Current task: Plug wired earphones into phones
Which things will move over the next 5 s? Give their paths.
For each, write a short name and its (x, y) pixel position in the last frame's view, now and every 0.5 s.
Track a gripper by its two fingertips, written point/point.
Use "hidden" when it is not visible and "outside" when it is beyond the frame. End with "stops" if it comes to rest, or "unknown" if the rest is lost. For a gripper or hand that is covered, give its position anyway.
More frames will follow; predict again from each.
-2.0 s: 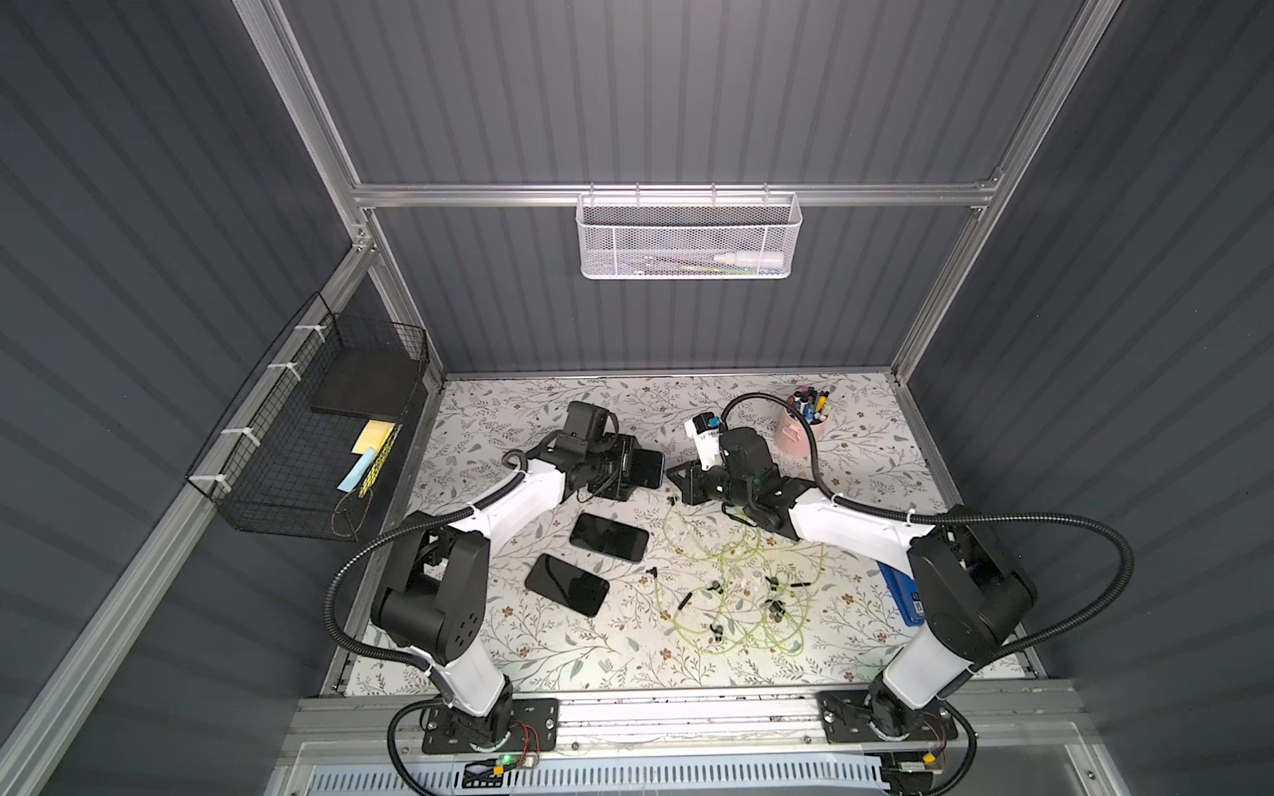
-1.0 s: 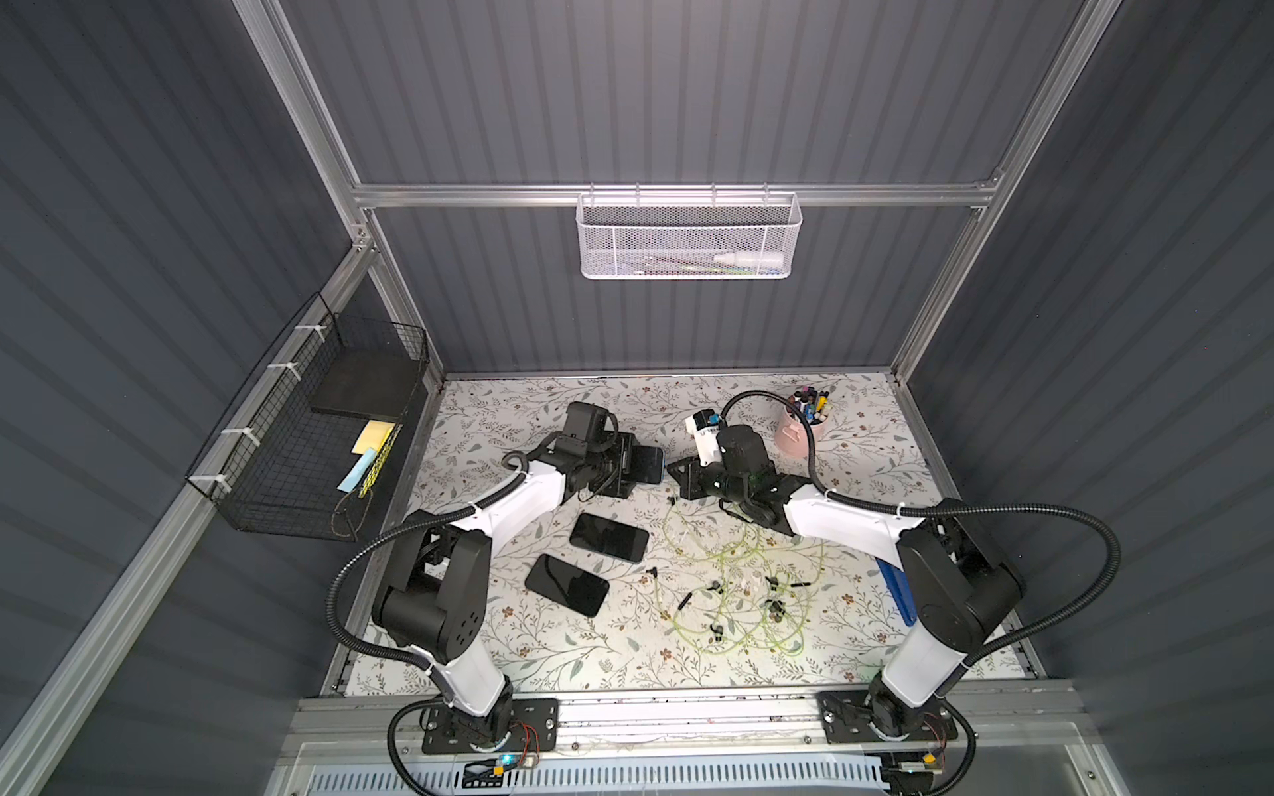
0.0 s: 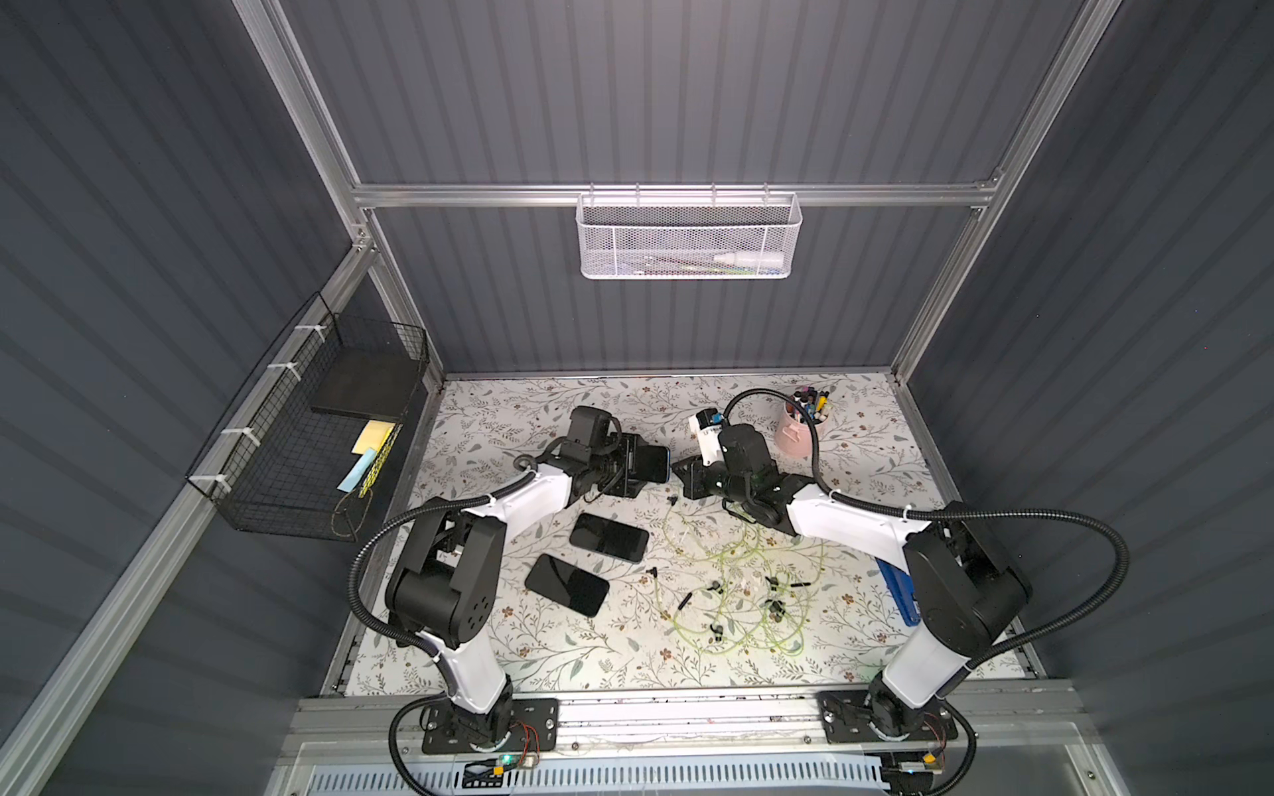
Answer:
black smartphone: (637, 464) (637, 464) (637, 464) (639, 468) (639, 468) (640, 472) (641, 458) (645, 447) (649, 445) stops
robot's left gripper: (646, 481)/(648, 446) (649, 480)/(650, 446) (650, 480)/(650, 446) (654, 484)/(653, 450) (654, 483)/(654, 449) (648, 487)/(648, 452) (648, 470)/(651, 436) (648, 465)/(653, 434) (651, 463)/(657, 432) (652, 458)/(661, 429) (656, 454)/(665, 425)
robot's right gripper: (674, 464)/(676, 463) (673, 464)/(674, 463) (672, 462)/(673, 461) (676, 465)/(678, 464) (675, 465)/(677, 464) (669, 467)/(671, 467) (683, 459)/(700, 457) (703, 459)/(714, 460) (695, 462)/(702, 463) (707, 470)/(717, 471) (711, 474)/(723, 476)

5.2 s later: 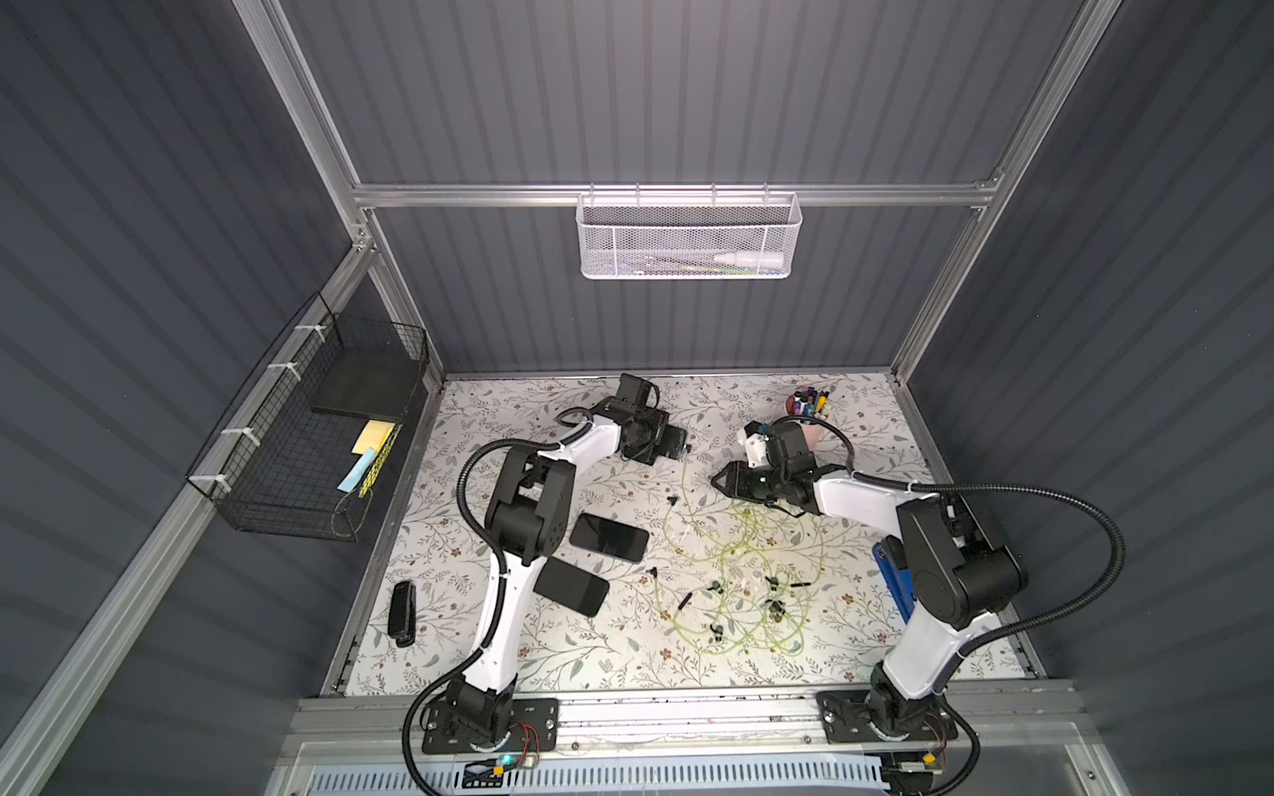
robot's left gripper: (656, 454)/(665, 425) (658, 453)/(669, 418) (602, 460)/(627, 428) (572, 477)/(605, 452) (577, 484)/(609, 460) (603, 506)/(627, 480) (623, 504)/(639, 486) (632, 497)/(640, 487) (636, 492)/(636, 492) (637, 492)/(637, 492) (656, 483)/(656, 483)
robot's right gripper: (712, 477)/(725, 479) (715, 480)/(728, 482) (692, 499)/(709, 499) (656, 505)/(677, 503) (665, 511)/(674, 510) (669, 519)/(669, 518) (658, 509)/(658, 509) (646, 505)/(646, 505) (644, 505)/(645, 505) (645, 499)/(659, 502) (673, 472)/(679, 480)

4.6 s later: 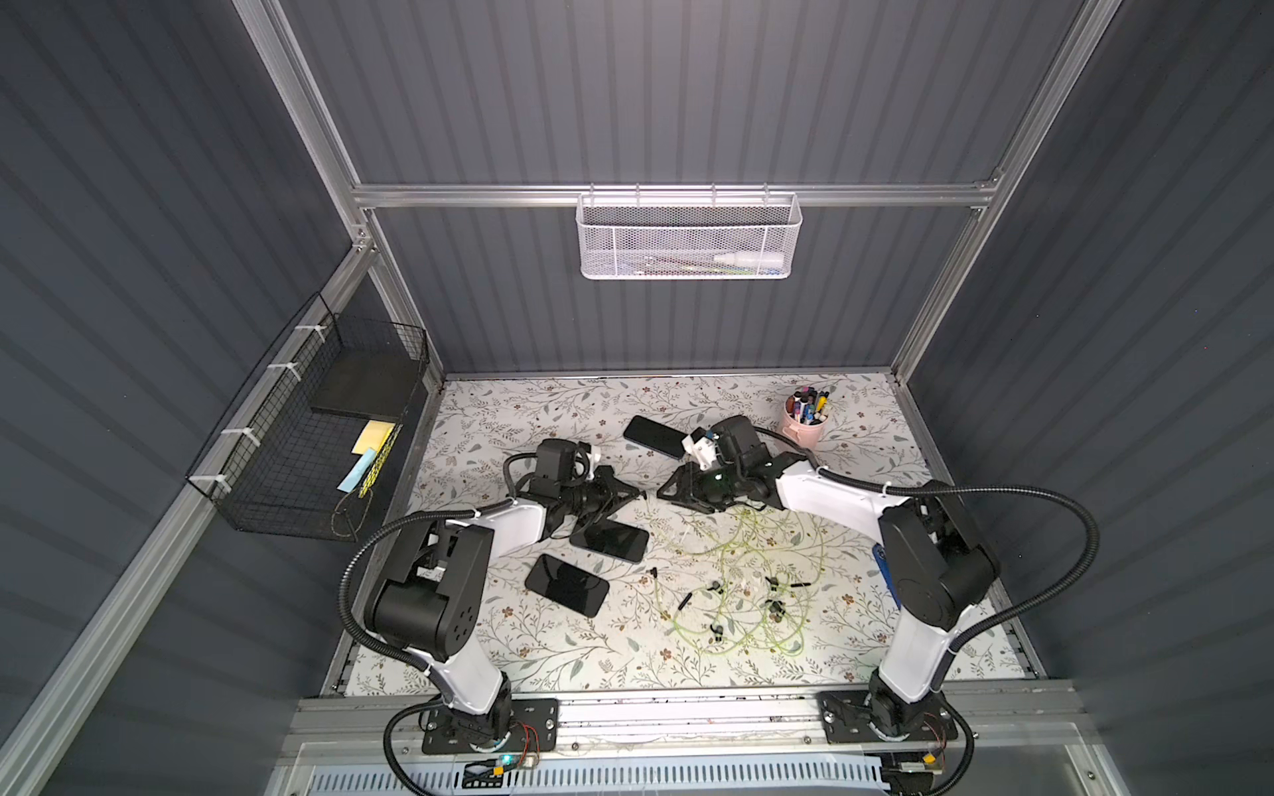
robot's left gripper: (638, 493)/(639, 492) (658, 478)/(658, 478) (667, 468)/(667, 468) (668, 468)/(668, 467) (669, 472)/(669, 471) stops
robot's right gripper: (658, 493)/(670, 497) (672, 469)/(678, 477) stops

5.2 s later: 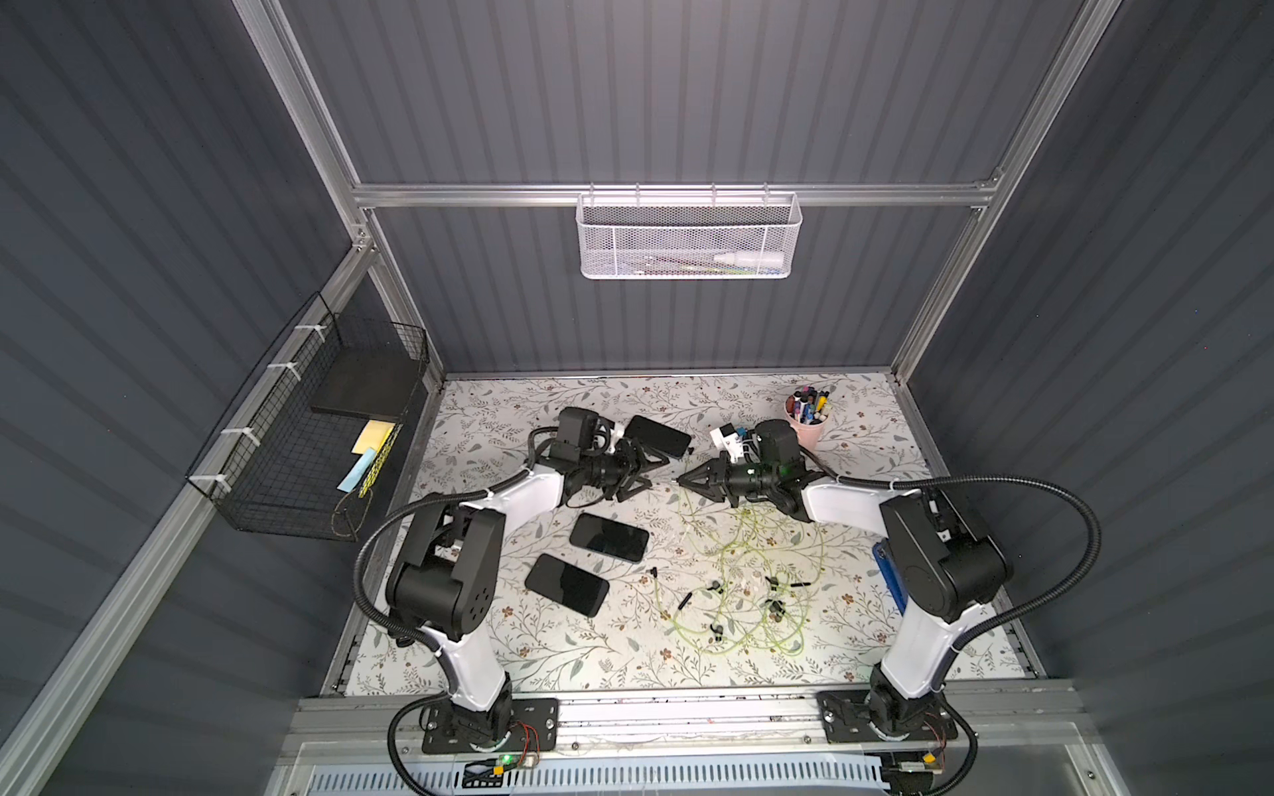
black smartphone: (609, 537) (609, 537) (609, 537) (609, 530) (609, 521) (609, 513) (630, 499) (640, 497) stops
robot's left gripper: (651, 482)/(667, 462) (578, 539)/(602, 498) (598, 559)/(619, 520) (602, 560)/(620, 524) (604, 559)/(619, 528) (603, 537)/(615, 503) (629, 520)/(634, 484) (638, 517)/(642, 480) stops
robot's right gripper: (681, 479)/(682, 480) (713, 492)/(714, 492) (718, 504)/(719, 504) (719, 508)/(720, 508) (716, 516)/(717, 516) (697, 529)/(698, 529) (687, 507)/(688, 506) stops

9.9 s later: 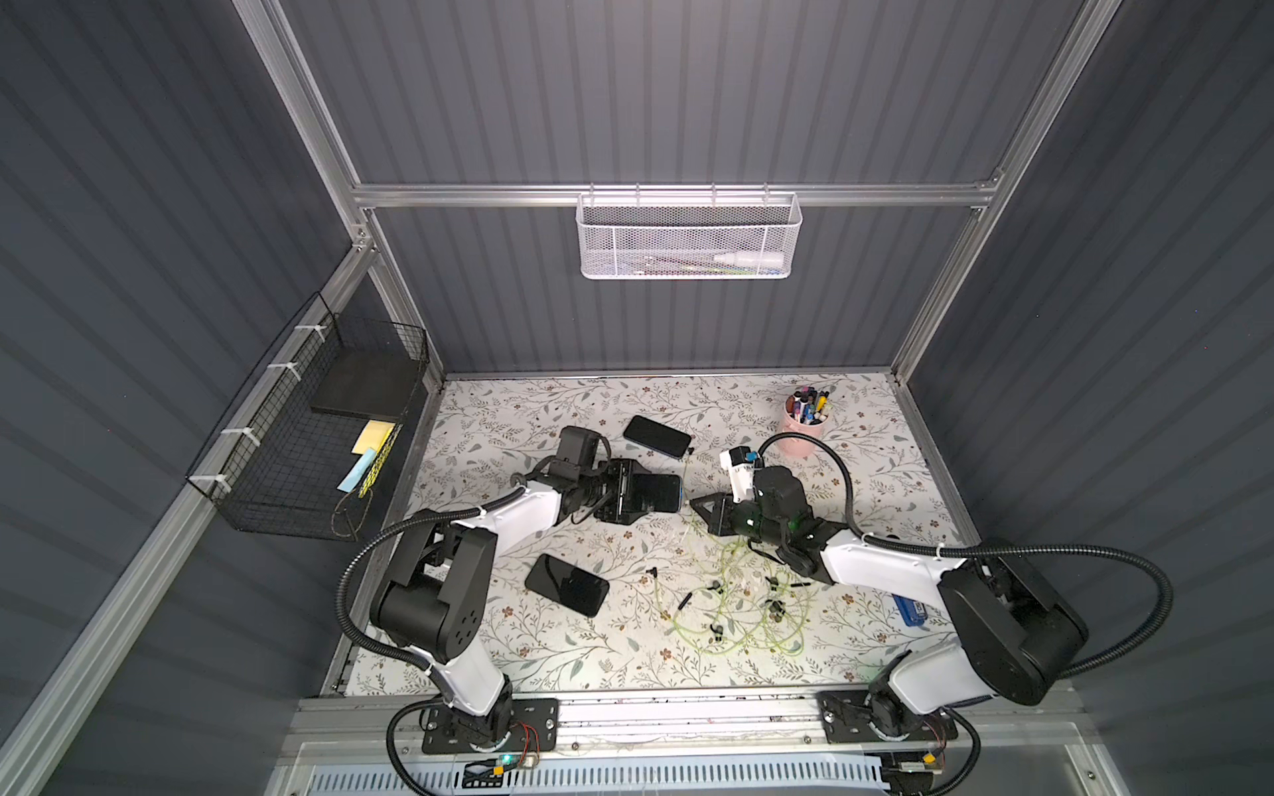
robot's left gripper: (647, 510)/(650, 475) (649, 512)/(652, 476) (649, 512)/(652, 476) (649, 510)/(653, 475) (652, 508)/(655, 473) (642, 519)/(648, 485) (622, 507)/(633, 477) (624, 497)/(637, 467) (622, 493)/(640, 454) (568, 466)/(596, 433) (558, 511)/(586, 482)
robot's right gripper: (694, 500)/(696, 500) (693, 497)/(694, 497) (692, 496)/(693, 496) (692, 494)/(693, 494) (691, 491)/(692, 491) (682, 494)/(700, 491) (701, 505)/(724, 504) (701, 546)/(723, 543) (669, 564)/(696, 560) (655, 589)/(674, 583) (652, 585)/(659, 583)

